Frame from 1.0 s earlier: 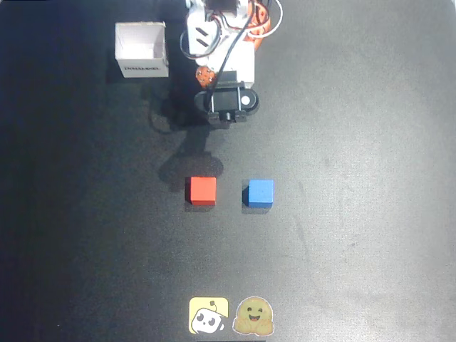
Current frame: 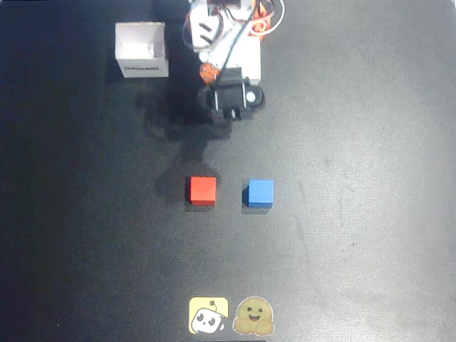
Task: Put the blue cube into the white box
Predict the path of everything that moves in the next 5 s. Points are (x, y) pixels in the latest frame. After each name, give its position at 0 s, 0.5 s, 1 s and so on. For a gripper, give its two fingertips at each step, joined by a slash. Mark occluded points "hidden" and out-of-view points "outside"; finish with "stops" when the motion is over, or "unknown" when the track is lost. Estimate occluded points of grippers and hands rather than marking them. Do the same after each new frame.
blue cube: (261, 193) (261, 193) hidden (261, 193) (245, 173) (229, 152) (213, 132) (154, 70) (136, 34) (145, 31) (148, 43)
gripper: (229, 120)/(229, 120) (238, 149)/(238, 149) (258, 184)/(258, 175) (270, 199)/(271, 180) (272, 211)/(273, 192) (270, 204)/(271, 191) (218, 151)/(225, 139) (139, 83)/(154, 78) (118, 37)/(133, 36) (122, 29)/(140, 27) (122, 28)/(135, 26)

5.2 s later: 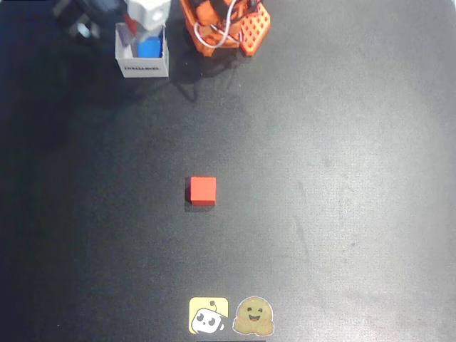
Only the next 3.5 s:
gripper: (120, 37)/(120, 36) (185, 107)/(185, 107) (229, 109)/(229, 109) (229, 127)/(229, 127) (228, 138)/(228, 138) (227, 123)/(227, 123) stops

